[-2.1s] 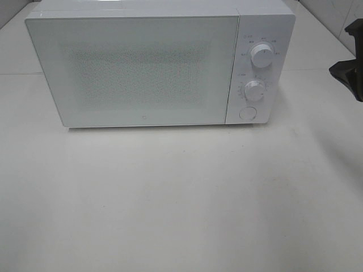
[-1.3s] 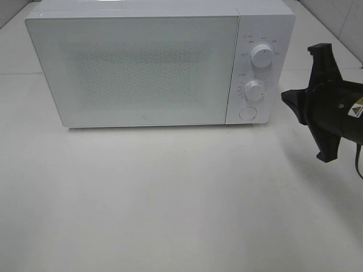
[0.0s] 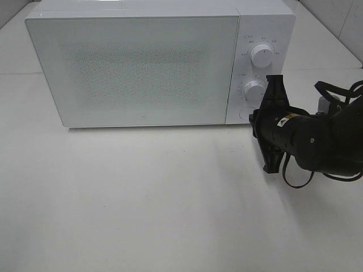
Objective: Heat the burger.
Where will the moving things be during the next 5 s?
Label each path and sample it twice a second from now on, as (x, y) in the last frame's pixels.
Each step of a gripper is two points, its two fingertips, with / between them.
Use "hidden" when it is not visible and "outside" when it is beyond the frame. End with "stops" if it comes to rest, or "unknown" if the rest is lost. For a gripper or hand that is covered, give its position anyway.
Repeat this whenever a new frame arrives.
white microwave door: (139, 73) (139, 73) (139, 73) (139, 73) (139, 73) (139, 73) (137, 78) (132, 93) (96, 120) (86, 126) (83, 128)
black robot gripper: (250, 116)/(250, 119) (246, 115)/(246, 119) (248, 108)/(248, 111) (247, 108)/(247, 111) (246, 108)/(246, 112) (245, 109)/(245, 112) (244, 108)/(244, 112) (243, 109)/(243, 112) (242, 109)/(242, 112) (244, 108)/(244, 112) (238, 110)/(239, 113)

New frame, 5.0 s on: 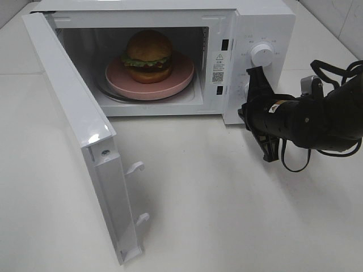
black robot gripper: (238, 110)/(239, 113) (235, 120)/(237, 123) (254, 143)/(255, 148) (258, 156)/(259, 161) (263, 169)/(262, 173) (267, 181)/(266, 186) (272, 185)/(270, 191) (274, 153)/(272, 161) (258, 113)/(255, 127) (219, 95)/(213, 119) (192, 92)/(187, 122)

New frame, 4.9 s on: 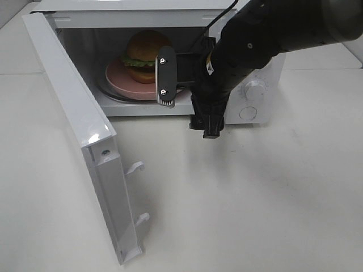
pink plate: (150, 76) (150, 76) (150, 76) (150, 76) (150, 76) (151, 76) (153, 76) (155, 76) (153, 78) (150, 80) (151, 87)
burger with lettuce: (148, 57) (148, 57) (148, 57) (148, 57) (148, 57) (151, 57) (155, 58) (158, 58) (157, 58) (155, 58) (156, 63)
black robot gripper: (196, 94)/(191, 123) (178, 86)/(175, 116) (170, 82)/(167, 110) (166, 81)/(163, 108) (168, 84)/(165, 103) (169, 86)/(167, 100) (169, 87)/(168, 97) (170, 88)/(169, 95) (171, 90)/(170, 96) (172, 92)/(170, 98) (179, 98)/(177, 104)

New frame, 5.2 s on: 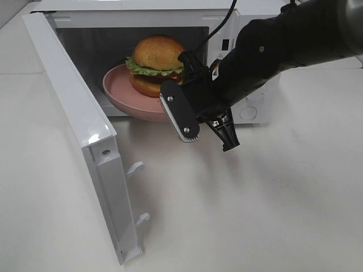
pink plate: (152, 92) (159, 92) (169, 101) (187, 101) (208, 98) (228, 95) (290, 110) (342, 123) (354, 128) (361, 119) hidden
burger with lettuce: (157, 66) (165, 65) (174, 73) (192, 70) (213, 64) (233, 58) (295, 72) (346, 85) (356, 96) (362, 102) hidden
black robot gripper: (184, 101)/(181, 108) (194, 103)/(191, 110) (206, 111)/(203, 118) (229, 112)/(227, 119) (256, 111)/(253, 118) (282, 110)/(279, 118) outside outside outside outside outside

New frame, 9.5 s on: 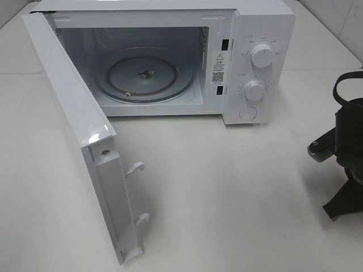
black robot gripper: (361, 169)/(358, 175) (359, 171)/(357, 177) (358, 172)/(355, 179) (352, 168)/(348, 177) (342, 161)/(338, 174) (333, 154)/(328, 171) outside outside outside outside outside

